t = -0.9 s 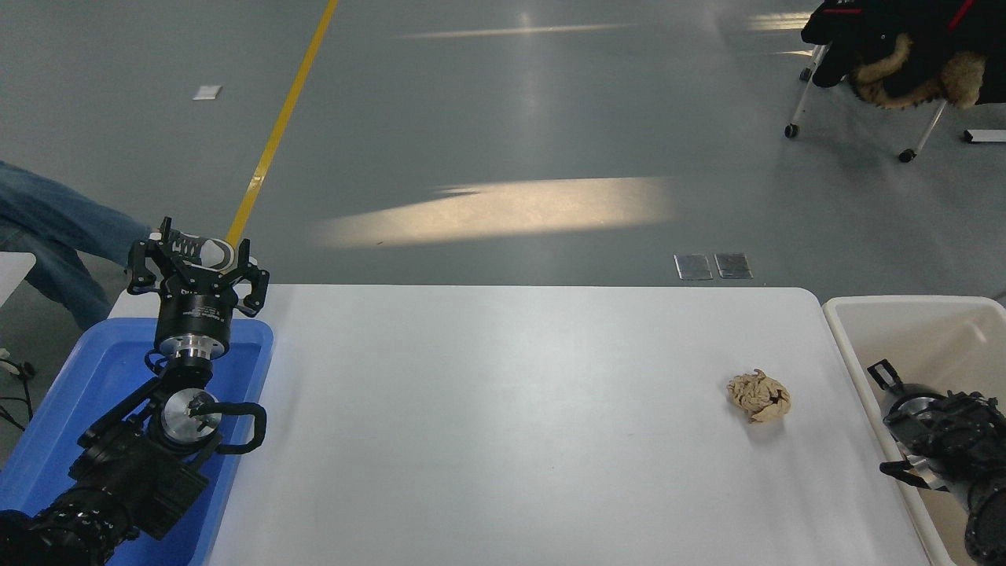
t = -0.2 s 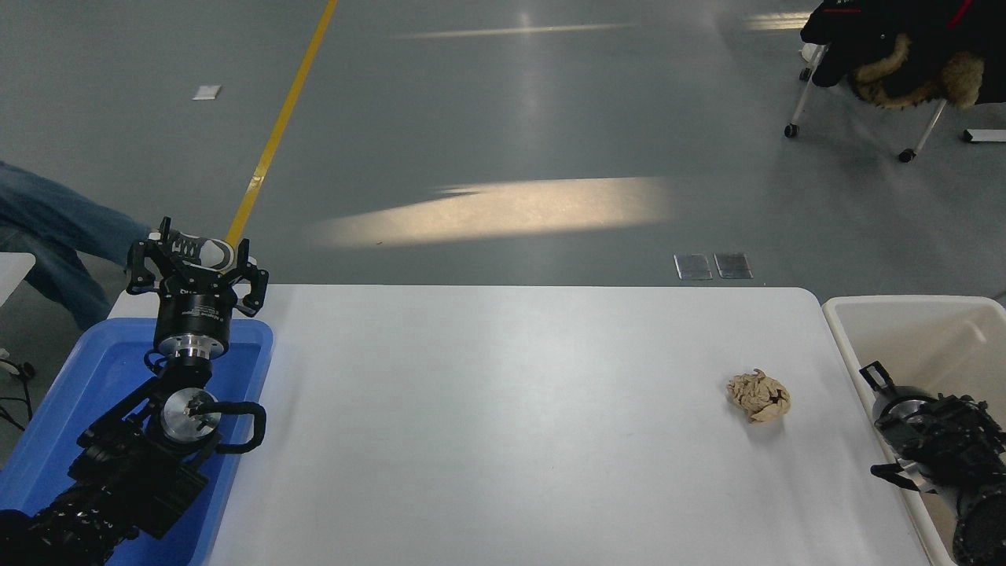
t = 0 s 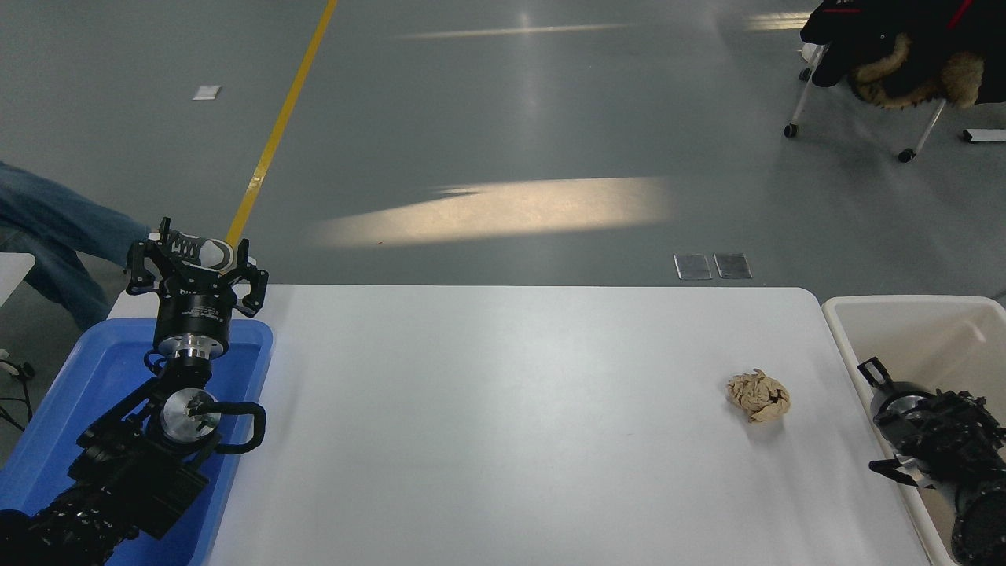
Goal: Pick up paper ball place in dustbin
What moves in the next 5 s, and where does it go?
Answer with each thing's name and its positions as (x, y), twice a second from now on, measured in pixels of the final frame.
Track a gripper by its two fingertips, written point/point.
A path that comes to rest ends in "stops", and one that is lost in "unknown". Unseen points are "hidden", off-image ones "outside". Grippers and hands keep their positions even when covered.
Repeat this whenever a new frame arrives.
crumpled brown paper ball: (759, 396) (759, 396) (759, 396) (759, 396) (759, 396) (759, 396) (759, 396) (759, 396) (757, 396) (749, 400) (770, 375)
right gripper: (861, 368)/(905, 406) (855, 314)/(899, 347) (740, 222)/(793, 255) (676, 247)/(748, 280) (649, 284)/(736, 314) (663, 290)/(749, 319) (705, 322)/(773, 355) (731, 361)/(786, 396) (732, 373)/(781, 406) (729, 386)/(763, 408) (756, 359)/(782, 381)

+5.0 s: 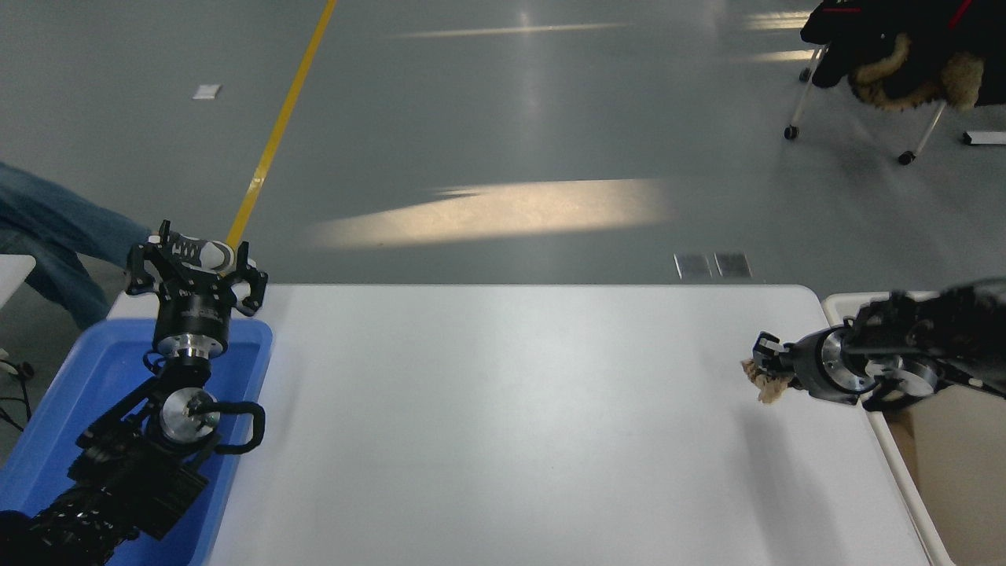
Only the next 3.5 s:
crumpled brown paper ball: (770, 376) (776, 326) (760, 279) (850, 292) (942, 368) (949, 436) hidden hidden
right gripper: (756, 360)/(781, 382) (772, 309)/(795, 325) (752, 260)/(774, 278) (849, 273)/(871, 292) (926, 351)/(951, 374) (929, 413)/(960, 443) (917, 395)/(960, 434) (847, 319)/(903, 372)

